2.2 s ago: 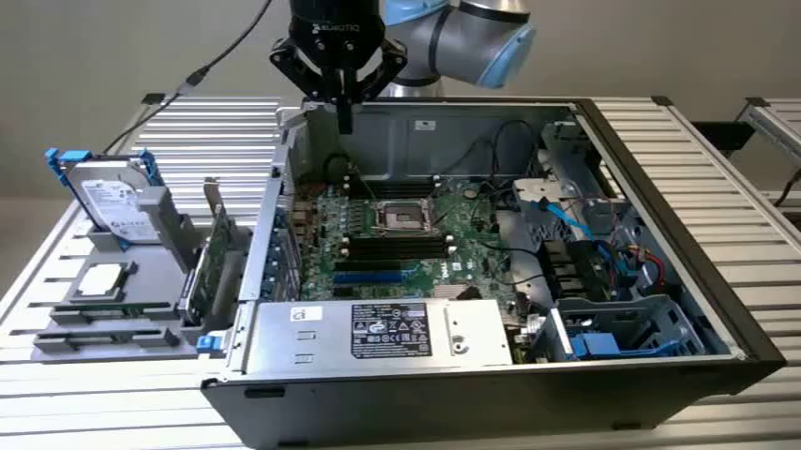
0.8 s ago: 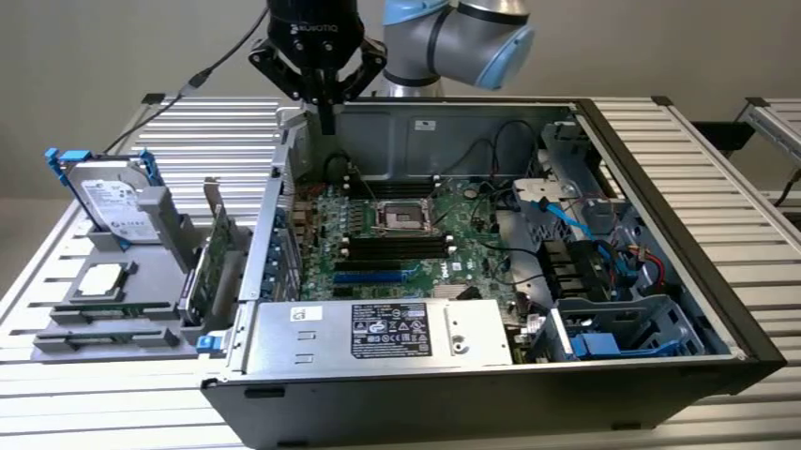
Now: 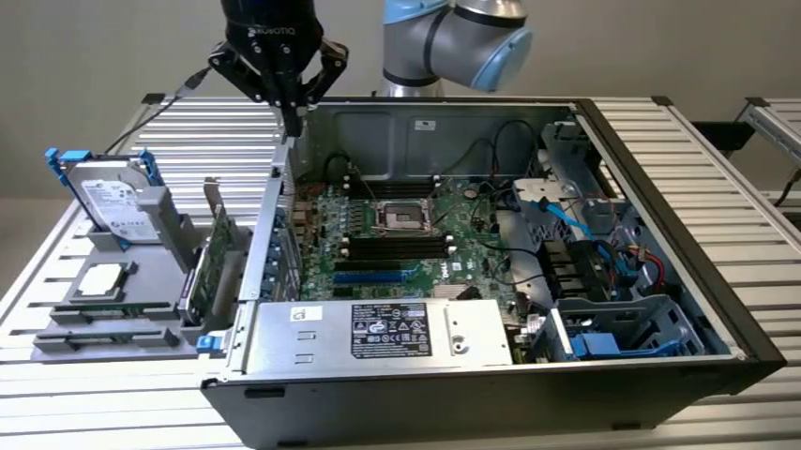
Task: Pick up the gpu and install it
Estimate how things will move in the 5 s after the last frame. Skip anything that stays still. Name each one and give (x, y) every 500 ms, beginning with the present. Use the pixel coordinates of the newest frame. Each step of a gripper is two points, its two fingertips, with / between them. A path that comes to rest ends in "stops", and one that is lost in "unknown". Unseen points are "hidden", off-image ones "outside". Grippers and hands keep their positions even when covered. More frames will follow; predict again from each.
gripper: (295, 132)/(294, 132) (274, 135)/(273, 135) (254, 141)/(254, 141) (235, 148)/(234, 148) (216, 155)/(215, 155) (202, 168)/(202, 168) (196, 179)/(196, 179) (188, 187)/(188, 187) (186, 192)/(182, 192) (197, 195)/(172, 194) (200, 203)/(169, 202)

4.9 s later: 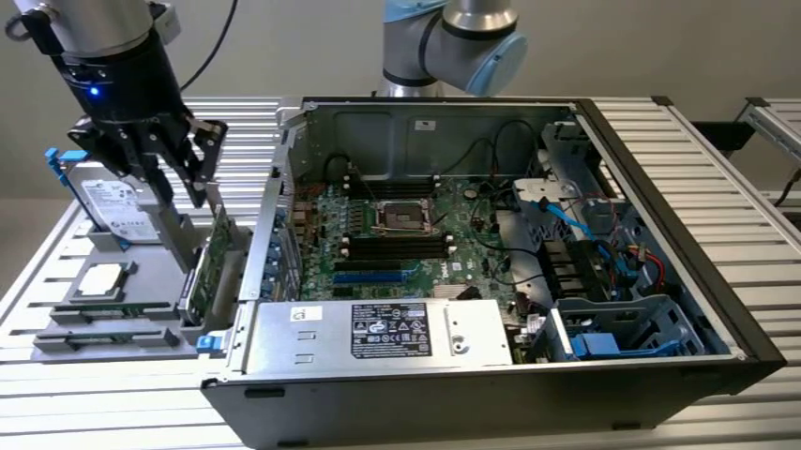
gripper: (200, 202)/(169, 200) (200, 211)/(170, 210) (201, 218)/(171, 217) (201, 225)/(171, 224) (201, 232)/(171, 231) (201, 239)/(172, 239) (203, 245)/(174, 245) (207, 250)/(179, 250) (211, 254)/(182, 255) (212, 258)/(184, 259) (214, 263)/(186, 264)

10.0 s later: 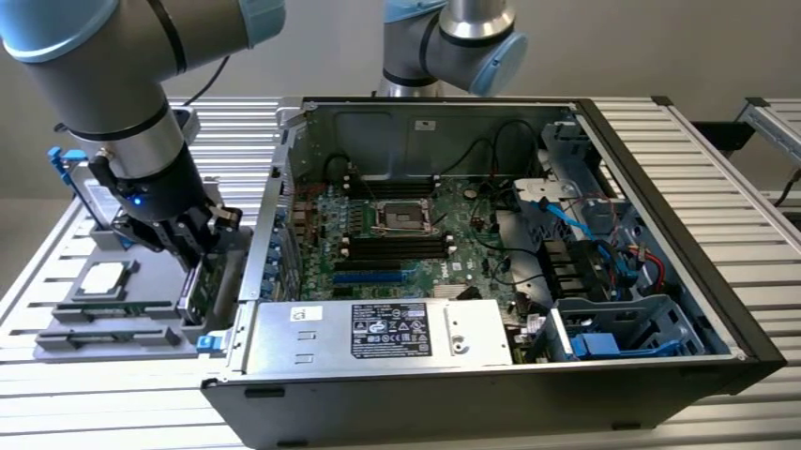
green graphics card: (206, 261) (206, 261) (206, 261) (206, 261) (206, 260) (206, 258) (206, 256) (206, 252) (204, 248) (202, 242) (199, 235)
gripper: (211, 266)/(197, 266) (211, 265)/(197, 265) (211, 265)/(197, 265) (211, 265)/(197, 265) (211, 265)/(197, 265) (211, 263)/(197, 263) (210, 260)/(196, 260) (209, 256)/(195, 255) (208, 250)/(194, 250) (206, 244)/(191, 244) (202, 235)/(188, 235)

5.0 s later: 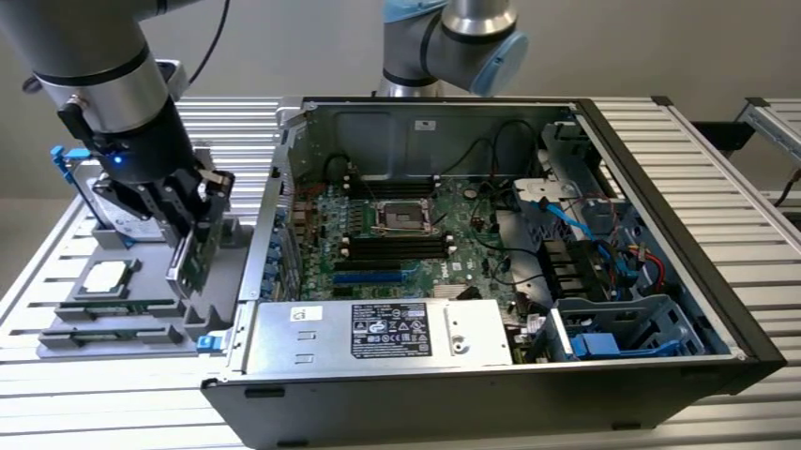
green graphics card: (199, 235) (196, 225) (194, 212) (195, 196) (193, 181) (190, 167) (186, 152) (183, 138) (184, 126) (205, 122) (225, 118)
gripper: (202, 235)/(188, 235) (199, 224)/(183, 224) (198, 210)/(182, 209) (202, 194)/(186, 194) (198, 181)/(180, 181) (192, 171)/(174, 171) (188, 153)/(169, 154) (187, 136)/(167, 137) (187, 119)/(167, 119) (202, 106)/(182, 106) (226, 101)/(205, 100)

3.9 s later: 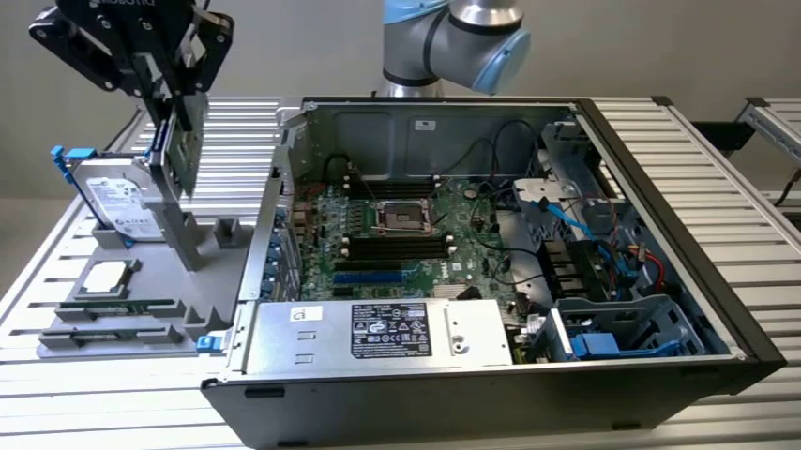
green graphics card: (180, 126) (200, 123) (221, 119) (241, 116) (261, 112) (287, 111) (314, 111) (343, 112) (370, 117) (388, 123) (399, 129)
gripper: (187, 123)/(166, 123) (198, 108)/(177, 108) (221, 102)/(200, 101) (246, 98)/(225, 98) (271, 96)/(251, 96) (297, 94)/(277, 94) (324, 94)/(304, 94) (349, 95)/(330, 95) (375, 103)/(357, 102) (397, 109)/(379, 109) (402, 114)/(385, 114)

